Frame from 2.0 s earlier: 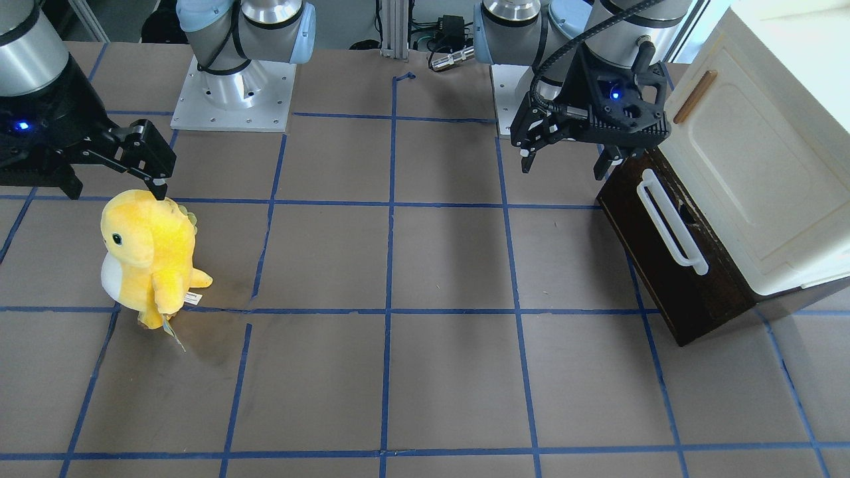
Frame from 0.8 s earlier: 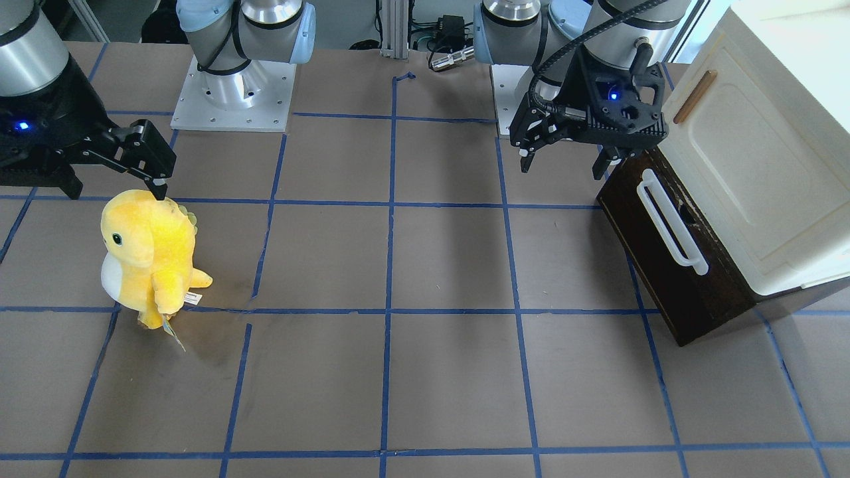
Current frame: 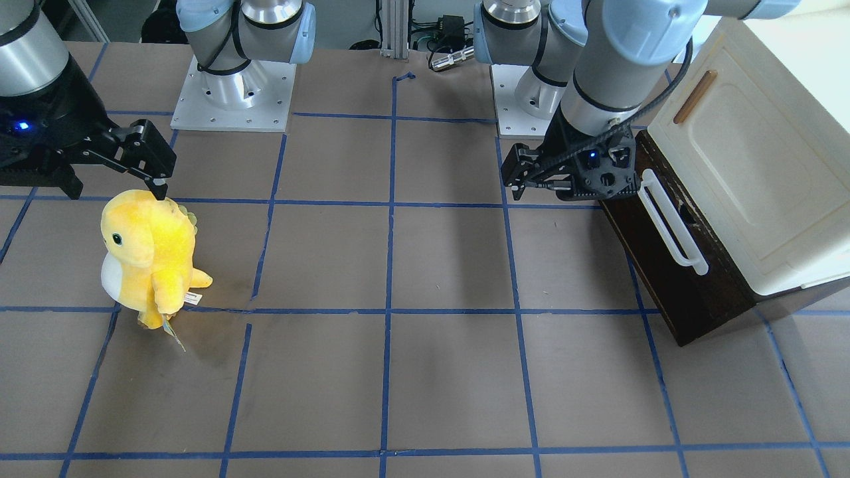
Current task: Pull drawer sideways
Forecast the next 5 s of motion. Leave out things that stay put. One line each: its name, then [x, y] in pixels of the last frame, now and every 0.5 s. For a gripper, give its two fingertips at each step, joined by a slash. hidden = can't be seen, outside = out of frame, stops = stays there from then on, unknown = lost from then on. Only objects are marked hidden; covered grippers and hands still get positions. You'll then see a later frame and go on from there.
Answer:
robot's left gripper: [576, 192]/[519, 196] [592, 203]/[541, 219] [594, 214]/[548, 235] [623, 221]/[584, 234] [643, 225]/[608, 230] [668, 226]/[630, 233] [670, 220]/[632, 230] [676, 215]/[639, 229] [677, 217]/[651, 227] [675, 220]/[660, 225] [671, 222]/[662, 225]

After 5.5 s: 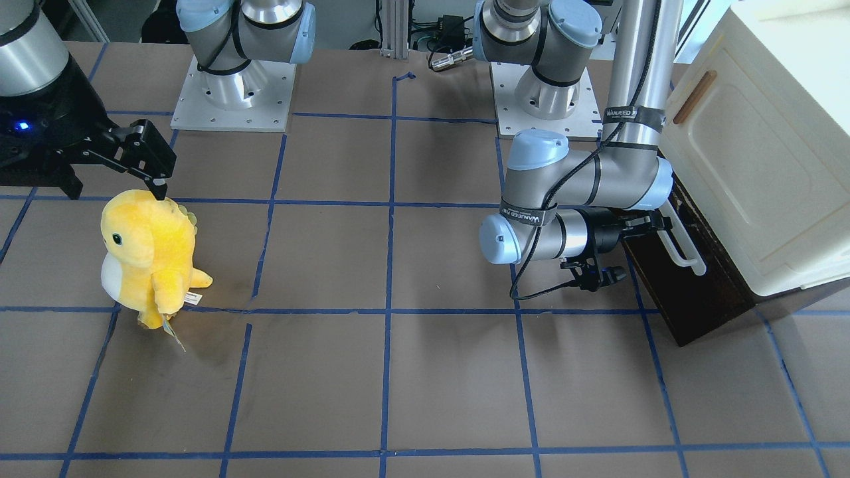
dark wooden drawer with white handle: [746, 222] [739, 224] [732, 226] [726, 227] [717, 229] [707, 231] [699, 233] [693, 234] [687, 235] [682, 237] [679, 238]
robot's left gripper: [670, 223]/[660, 226] [663, 224]/[654, 227] [655, 227]/[646, 229] [648, 229]/[640, 232] [640, 232]/[631, 235] [629, 236]/[621, 239] [619, 238]/[611, 240] [611, 240]/[603, 243] [605, 240]/[597, 243] stops

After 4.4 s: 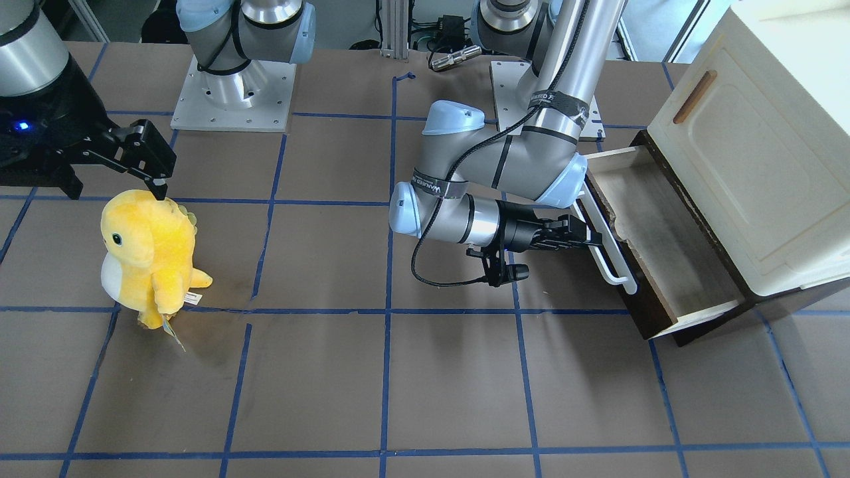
dark wooden drawer with white handle: [683, 236] [680, 237] [675, 238] [670, 239] [665, 240] [660, 241] stops
robot's left gripper: [602, 240]/[594, 243] [599, 240]/[592, 243] [597, 240]/[589, 243] [590, 240]/[583, 243] [591, 239]/[579, 243] [595, 235]/[568, 245] [592, 230]/[562, 243] [581, 227]/[545, 242] [559, 208]/[505, 224] [539, 190]/[479, 199] [539, 179]/[476, 178]

